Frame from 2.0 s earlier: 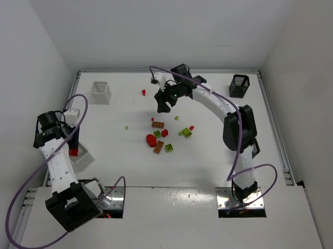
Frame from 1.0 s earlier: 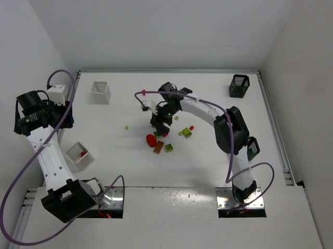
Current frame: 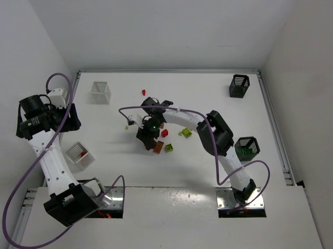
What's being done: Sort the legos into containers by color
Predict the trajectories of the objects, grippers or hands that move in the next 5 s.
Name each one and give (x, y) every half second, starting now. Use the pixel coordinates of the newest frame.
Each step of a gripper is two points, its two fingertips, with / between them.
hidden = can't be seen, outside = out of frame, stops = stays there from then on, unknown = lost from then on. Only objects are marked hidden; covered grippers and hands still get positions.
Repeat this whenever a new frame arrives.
large red oval lego: (150, 142) (149, 143) (149, 144) (146, 140) (129, 121) (119, 115) (116, 120) (113, 126) (105, 128) (84, 135) (78, 147)
robot's left gripper: (67, 124)/(80, 123) (68, 126)/(81, 125) (69, 126)/(82, 126) (76, 127)/(89, 127) (98, 123)/(104, 123) (105, 123)/(108, 121) (106, 119)/(111, 118) (114, 119)/(119, 118) (113, 120)/(117, 120) (80, 124)/(87, 124) (76, 146)/(83, 146)
robot's right gripper: (148, 149)/(149, 139) (156, 150)/(160, 139) (150, 148)/(154, 138) (150, 147)/(152, 141) (130, 124)/(133, 117) (121, 121)/(123, 114) (118, 128)/(119, 121) (116, 130)/(118, 122) (116, 131)/(118, 121) (136, 129)/(142, 114) (151, 128)/(160, 114)

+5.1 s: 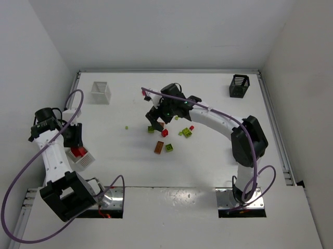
red square lego brick: (164, 133) (164, 133) (164, 133) (164, 133) (164, 133) (164, 133) (161, 132) (143, 118) (135, 117) (132, 120) (130, 120)
robot's left gripper: (75, 145)/(82, 145) (67, 141)/(82, 143) (67, 116)/(80, 115) (91, 106)/(103, 105) (102, 107)/(115, 109) (104, 109)/(116, 111) (109, 117)/(120, 119) (120, 119)/(129, 125) (123, 119)/(130, 124) (126, 118)/(131, 122) (128, 119)/(131, 122)
robot's right gripper: (153, 128)/(162, 114) (156, 127)/(165, 113) (161, 122)/(171, 109) (172, 130)/(177, 122) (168, 138)/(170, 127) (167, 140)/(165, 129) (164, 136)/(164, 132) (141, 116)/(141, 114) (138, 118)/(137, 117) (135, 121)/(134, 120) (132, 123)/(131, 121)

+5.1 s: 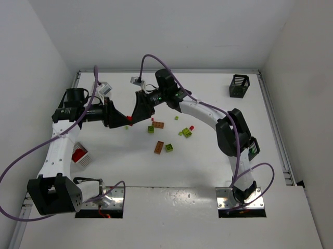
red square lego brick: (129, 120) (123, 119) (85, 136) (75, 151) (74, 153) stops
small red sloped lego: hidden (144, 92) (144, 92) (144, 92) (144, 92) (144, 92) (144, 92) hidden hidden (144, 100) (136, 107)
robot's left gripper: (128, 119)/(131, 122) (123, 118)/(126, 120) (85, 133)/(89, 135) (75, 150)/(79, 151) (70, 147)/(81, 150) (69, 126)/(81, 129) (74, 126)/(86, 128) (73, 126)/(85, 127) (73, 126)/(85, 127) (75, 125)/(87, 126) (98, 118)/(107, 121)
robot's right gripper: (131, 123)/(130, 121) (135, 125)/(134, 119) (165, 131)/(168, 122) (170, 128)/(173, 119) (170, 125)/(174, 117) (157, 98)/(163, 95) (144, 102)/(149, 100) (143, 96)/(148, 94) (142, 92)/(143, 92) (146, 98)/(147, 97) (137, 100)/(138, 99)

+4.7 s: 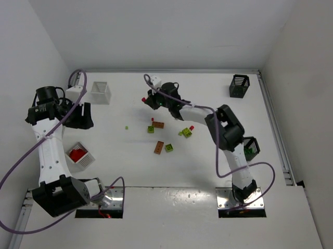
small red sloped lego: (144, 100) (130, 111) (126, 116) (122, 122) (119, 125) (117, 125) hidden hidden hidden hidden hidden
robot's left gripper: (81, 122)/(93, 124) (107, 119)/(113, 121) (111, 121)/(115, 121) (112, 122)/(116, 122) (115, 124)/(118, 124) (112, 121)/(113, 122) (81, 129)/(83, 130) (75, 148)/(78, 149) (71, 148)/(82, 151) (70, 127)/(81, 130) (74, 127)/(85, 130)
robot's right gripper: (145, 101)/(146, 101) (133, 112)/(133, 112) (128, 122)/(128, 121) (123, 125)/(123, 124) (119, 126)/(119, 125) (119, 124)/(119, 116) (146, 113)/(150, 105) (166, 117)/(171, 111) (175, 113)/(181, 108) (197, 118)/(203, 114) (200, 128)/(204, 123)

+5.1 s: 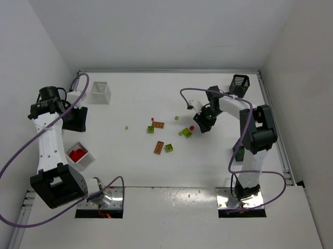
small red lego brick: (191, 128) (191, 128) (191, 128) (191, 128) (185, 116) (161, 114) (136, 113) (112, 112) (109, 114) (110, 117) (112, 120)
robot's left gripper: (74, 127)/(85, 129) (76, 127)/(87, 129) (76, 128)/(87, 130) (76, 128)/(87, 130) (88, 124)/(99, 126) (112, 119)/(115, 119) (113, 118)/(114, 115) (109, 118)/(109, 113) (107, 119)/(106, 114) (107, 120)/(106, 116) (107, 121)/(107, 117)
robot's right gripper: (202, 132)/(204, 127) (199, 130)/(196, 121) (197, 131)/(192, 123) (193, 133)/(190, 129) (185, 120)/(185, 117) (153, 117)/(152, 115) (129, 113)/(129, 111) (111, 113)/(111, 111) (108, 116)/(108, 114) (110, 118)/(110, 116) (112, 121)/(112, 119)

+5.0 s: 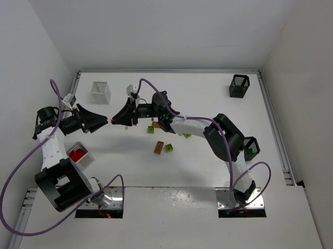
small red lego brick: (112, 120) (108, 120) (108, 122) (104, 123) (89, 126) (71, 131) (73, 150) (73, 150) hidden hidden hidden
robot's left gripper: (107, 121)/(107, 117) (108, 121)/(107, 118) (107, 119)/(107, 119) (106, 120)/(106, 120) (89, 122)/(89, 122) (69, 126)/(69, 126) (75, 148)/(75, 148) (73, 145)/(78, 145) (68, 128)/(80, 128) (71, 123)/(81, 122) (70, 123)/(81, 121)
robot's right gripper: (112, 121)/(112, 119) (107, 121)/(107, 119) (107, 122)/(107, 120) (109, 127)/(109, 114) (124, 120)/(128, 107) (138, 122)/(141, 110) (139, 118)/(142, 107) (145, 117)/(149, 106) (159, 110)/(162, 106) (152, 112)/(157, 109) (151, 116)/(158, 113)

